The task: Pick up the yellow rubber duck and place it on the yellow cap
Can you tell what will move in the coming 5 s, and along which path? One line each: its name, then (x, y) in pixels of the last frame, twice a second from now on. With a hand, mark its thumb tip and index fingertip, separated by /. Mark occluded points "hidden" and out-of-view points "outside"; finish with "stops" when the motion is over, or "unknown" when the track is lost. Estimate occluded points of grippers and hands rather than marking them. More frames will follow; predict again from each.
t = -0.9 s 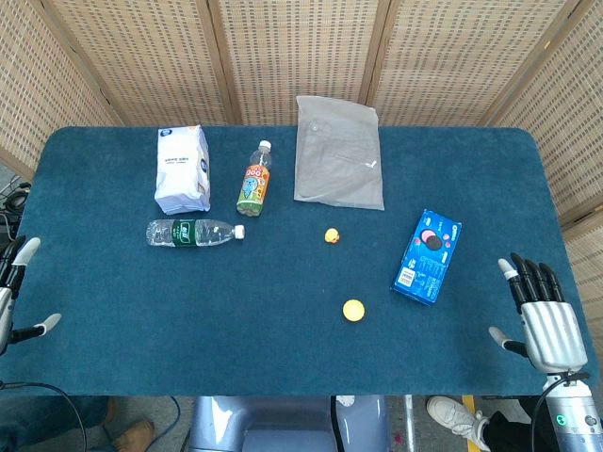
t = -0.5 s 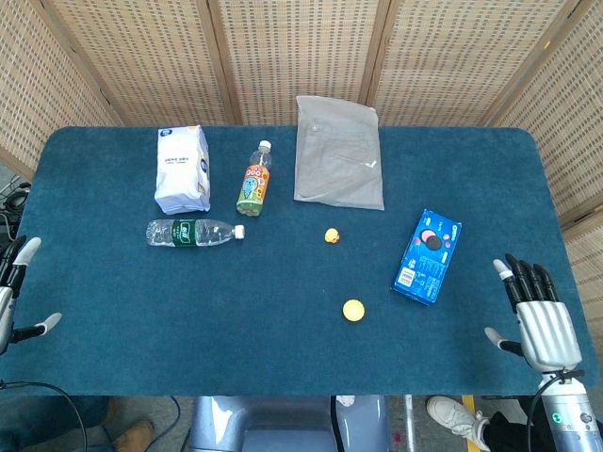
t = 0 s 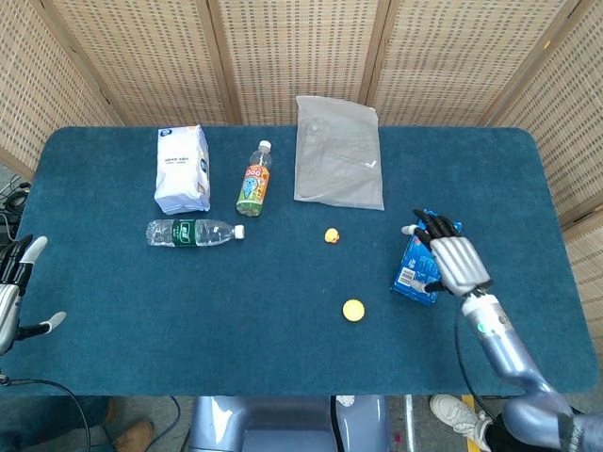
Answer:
yellow rubber duck: (332, 235) (332, 235) (332, 235) (332, 235) (330, 236) (326, 237) (342, 271) (354, 303) (353, 310) stops
left robot hand: (64, 315)/(44, 239) (63, 310)/(43, 236) (62, 308)/(42, 235) (61, 308)/(42, 234) (62, 308)/(43, 235) (64, 310)/(45, 236) (69, 314)/(54, 239) (73, 317)/(62, 242) stops
right robot hand: (426, 288)/(404, 230) (356, 263)/(347, 224) (328, 249)/(326, 223) (330, 246)/(329, 225) (331, 245)/(330, 227) (328, 246)/(327, 229) (346, 281)/(342, 262) (360, 314)/(353, 295) (359, 321)/(352, 301) (360, 320)/(352, 300) (359, 321)/(346, 288)

